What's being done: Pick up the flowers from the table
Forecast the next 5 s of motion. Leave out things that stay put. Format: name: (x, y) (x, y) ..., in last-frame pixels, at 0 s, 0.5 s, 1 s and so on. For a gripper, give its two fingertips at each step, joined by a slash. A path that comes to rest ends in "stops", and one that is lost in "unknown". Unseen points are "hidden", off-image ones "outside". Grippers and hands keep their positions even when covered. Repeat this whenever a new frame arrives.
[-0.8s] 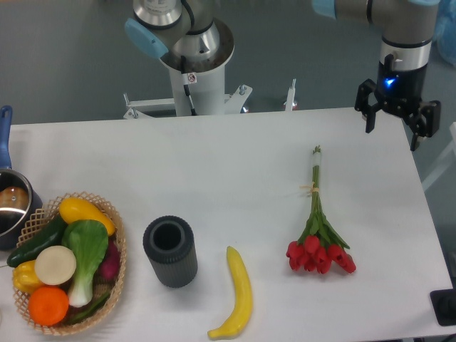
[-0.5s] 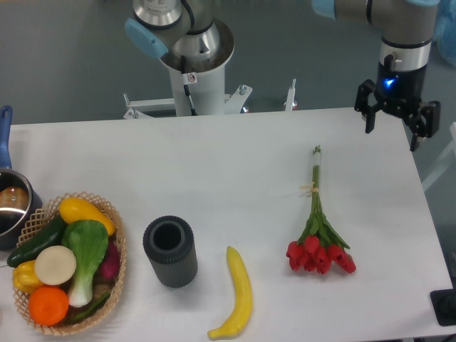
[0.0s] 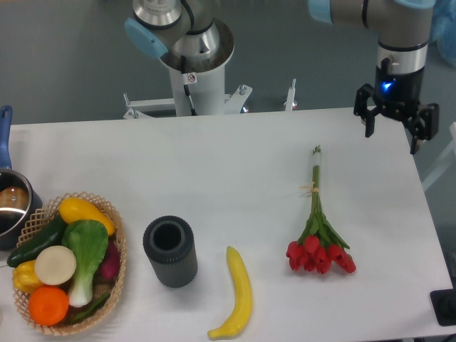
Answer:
gripper: (413, 151)/(371, 136) (400, 162)/(353, 154) (382, 179)/(339, 174) (362, 199)/(323, 191) (352, 208)/(314, 200) (347, 217)/(310, 209) (338, 222)/(302, 212) (338, 228)/(303, 218) (340, 231)/(304, 221) (337, 235)/(302, 224) (338, 236)/(303, 226)

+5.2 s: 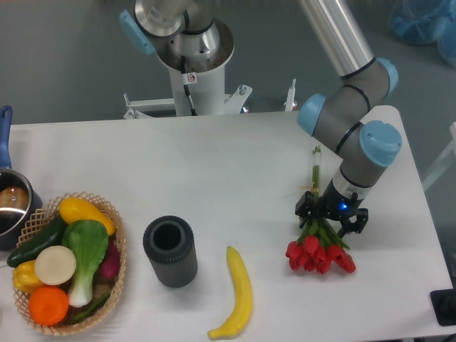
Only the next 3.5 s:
bunch of red tulips: (318, 224) (318, 224) (318, 224) (320, 224) (323, 225) (327, 226) (337, 228) (346, 224)
gripper: (338, 236)/(303, 226) (337, 233)/(302, 222) (338, 236)/(303, 225) (334, 236)/(305, 227) (331, 236)/(310, 230) (335, 234)/(313, 228) (345, 236)/(321, 228) (352, 232)/(325, 222)

